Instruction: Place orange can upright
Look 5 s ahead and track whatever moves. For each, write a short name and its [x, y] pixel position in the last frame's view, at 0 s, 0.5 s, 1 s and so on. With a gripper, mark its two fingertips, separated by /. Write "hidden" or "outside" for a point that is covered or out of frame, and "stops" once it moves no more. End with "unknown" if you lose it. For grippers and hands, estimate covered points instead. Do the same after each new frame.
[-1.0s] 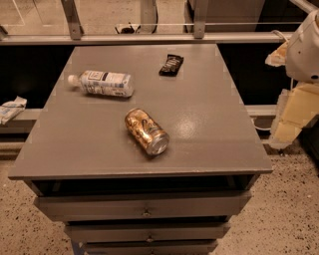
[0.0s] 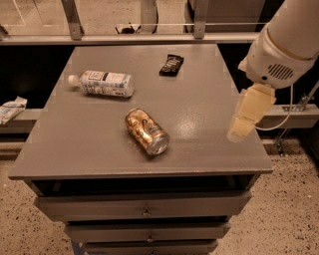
orange can: [147, 131] [147, 131] [147, 131] [147, 131] [147, 131] [147, 131] [147, 131] [149, 130] [152, 129] [153, 116] [156, 89]
robot gripper: [233, 138]/[241, 66] [199, 132]/[218, 68] [169, 127]/[193, 69] [150, 127]/[178, 72] [139, 126]/[170, 77] [127, 128]/[162, 83] [119, 134]/[157, 95] [126, 134]/[156, 105] [133, 133]/[156, 115] [135, 119]/[156, 101] [134, 91]/[155, 75]

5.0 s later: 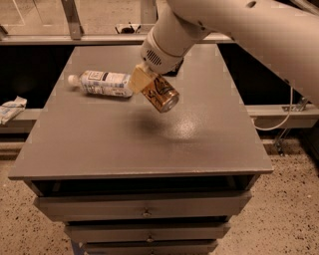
orange can: [156, 89] [167, 76] [182, 73] [189, 74] [191, 76] [188, 82] [189, 88] [191, 92] [192, 96] [194, 100] [194, 102]
robot gripper: [134, 91]/[155, 75] [145, 76]/[160, 58] [162, 69]/[173, 48] [172, 73]/[179, 47] [177, 79]/[179, 48] [176, 86]/[179, 53] [178, 90]/[182, 61] [180, 94]/[184, 65] [181, 97]/[185, 70] [189, 110]/[193, 71] [204, 132]/[206, 66]

